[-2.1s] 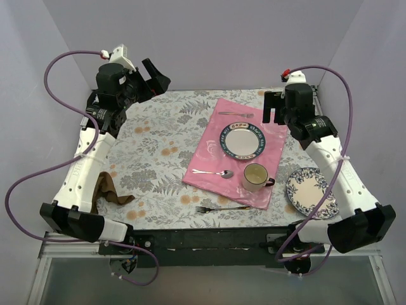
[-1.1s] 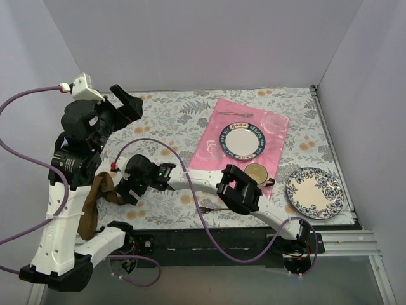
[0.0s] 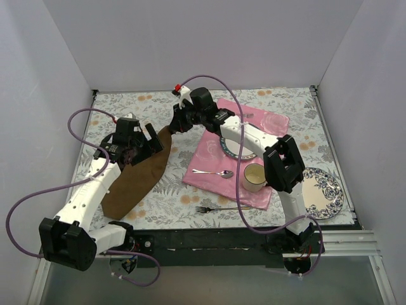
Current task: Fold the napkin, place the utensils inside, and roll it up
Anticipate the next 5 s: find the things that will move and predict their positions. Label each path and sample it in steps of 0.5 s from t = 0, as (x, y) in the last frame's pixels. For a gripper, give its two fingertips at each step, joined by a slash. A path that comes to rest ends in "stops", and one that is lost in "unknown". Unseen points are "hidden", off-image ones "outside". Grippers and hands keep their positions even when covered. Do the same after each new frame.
brown cloth napkin: (135, 174) (148, 165) (152, 149) (154, 156) (155, 173) stops
robot's left gripper: (145, 156)/(163, 146) (157, 168)/(174, 163) (162, 140)/(163, 139) (136, 123)/(154, 112) (137, 148)/(156, 134) (159, 163)/(165, 159) (164, 159)/(170, 154) (167, 158)/(171, 154) (161, 155)/(169, 145) (163, 156)/(169, 148) (168, 154)/(170, 151)
robot's right gripper: (170, 127)/(170, 127) (179, 108)/(179, 108) (176, 89)/(176, 89) (148, 118)/(148, 118) (175, 137)/(185, 133) (174, 148)/(178, 146) (173, 150)/(179, 148) (171, 151)/(176, 149) (171, 151)/(173, 150) (174, 150)/(174, 150) (179, 147)/(179, 147)

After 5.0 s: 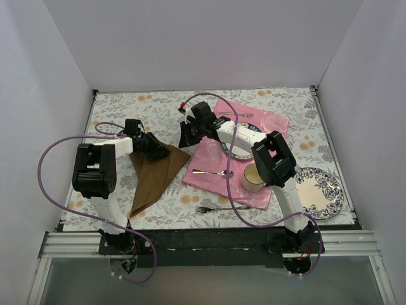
brown cloth napkin: (155, 171) (155, 170) (155, 170) (155, 169) (155, 166) (152, 155) (139, 128) (137, 122) (158, 146) (150, 155) (149, 156)
robot's left gripper: (168, 154)/(170, 151) (169, 153)/(170, 151) (171, 149)/(172, 148) (171, 147)/(172, 146) (168, 145)/(169, 144) (148, 126)/(149, 125) (88, 100)/(88, 98) (59, 77)/(60, 76) (103, 152)/(104, 151) (107, 149)/(121, 130) (143, 133)/(161, 125)
robot's right gripper: (179, 147)/(179, 147) (176, 148)/(179, 147) (175, 152)/(181, 150) (172, 151)/(181, 149) (175, 150)/(175, 149) (169, 132)/(169, 132) (178, 99)/(178, 99) (182, 67)/(182, 67) (192, 123)/(192, 123) (185, 110)/(193, 107) (187, 123)/(199, 117)

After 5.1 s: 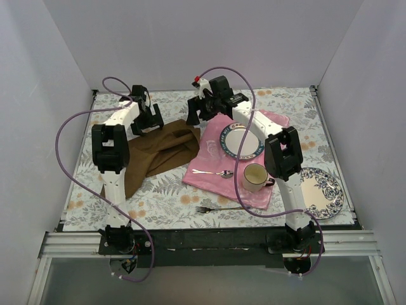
brown cloth napkin: (149, 156) (149, 156) (149, 151) (142, 144) (144, 135) (143, 136) (143, 136) (144, 137) (145, 141) (149, 148) (149, 150)
robot's left gripper: (143, 135)/(161, 128) (147, 135)/(165, 132) (149, 132)/(153, 131) (124, 113)/(127, 112) (117, 112)/(136, 103) (120, 136)/(138, 120) (120, 145)/(138, 128) (118, 143)/(137, 127) (121, 140)/(140, 124) (126, 142)/(143, 126) (127, 134)/(141, 118)
robot's right gripper: (186, 124)/(198, 118) (179, 136)/(188, 128) (186, 132)/(186, 132) (186, 109)/(186, 109) (188, 97)/(204, 94) (163, 145)/(177, 142) (152, 161)/(164, 161) (154, 163)/(155, 163) (161, 171)/(161, 171) (178, 187)/(178, 187) (174, 162)/(181, 158)

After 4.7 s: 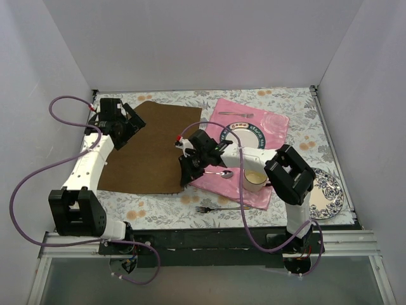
brown cloth napkin: (150, 150) (148, 150) (146, 151) (145, 151) (148, 156) (150, 160) (151, 160) (151, 160) (151, 160) (151, 160) (146, 152)
robot's left gripper: (126, 141)/(143, 125) (121, 123)/(136, 108) (122, 113)/(139, 106) (132, 114)/(135, 112) (148, 119)/(149, 119) (147, 126)/(162, 119) (149, 129)/(159, 125) (146, 123)/(155, 118) (147, 125)/(153, 122) (143, 120)/(144, 119) (97, 95)/(107, 89)
robot's right gripper: (181, 185)/(182, 184) (175, 152)/(183, 149) (185, 158)/(191, 156) (184, 157)/(190, 155) (183, 156)/(189, 154) (189, 160)/(195, 159) (191, 160)/(196, 158) (192, 161)/(198, 159) (192, 160)/(198, 158) (192, 161)/(198, 159) (189, 158)/(195, 157)

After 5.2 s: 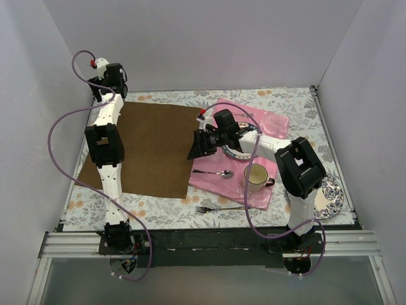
brown cloth napkin: (143, 149) (143, 149) (143, 149) (143, 147) (142, 147) (141, 146) stops
robot's left gripper: (96, 96)/(110, 88) (122, 124)/(137, 113) (140, 146)/(154, 133) (137, 149)/(151, 135) (139, 137)/(151, 124) (132, 131)/(139, 119) (127, 126)/(132, 114) (128, 130)/(135, 116) (144, 132)/(155, 120) (139, 152)/(154, 137) (107, 164)/(115, 143)
robot's right gripper: (187, 158)/(193, 157) (180, 156)/(186, 154) (178, 155)/(184, 153) (170, 149)/(176, 147) (170, 149)/(176, 147) (171, 147)/(177, 144) (173, 152)/(180, 149) (176, 147)/(182, 144) (177, 145)/(184, 143) (175, 156)/(182, 153) (170, 182)/(175, 178)

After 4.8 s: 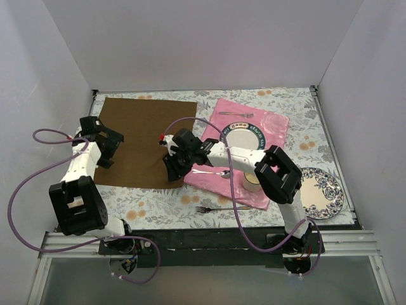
brown cloth napkin: (140, 143) (140, 143) (140, 143) (140, 144) (139, 144) (138, 144) (139, 145) (142, 146) (152, 145) (157, 141) (160, 138)
robot's left gripper: (113, 161)/(123, 141) (95, 176)/(98, 155) (84, 180)/(87, 163) (79, 181)/(84, 171) (78, 184)/(83, 172) (80, 175)/(80, 174) (84, 170)/(85, 169) (84, 150)/(84, 149) (106, 128)/(107, 127) (148, 115)/(149, 114) (162, 112)/(165, 112)
robot's right gripper: (169, 180)/(174, 176) (171, 189)/(175, 186) (171, 190)/(174, 187) (172, 187)/(175, 183) (175, 183)/(178, 180) (176, 181)/(179, 178) (176, 179)/(179, 177) (170, 187)/(172, 185) (172, 183)/(174, 182) (203, 134)/(206, 133) (207, 140)/(210, 139)

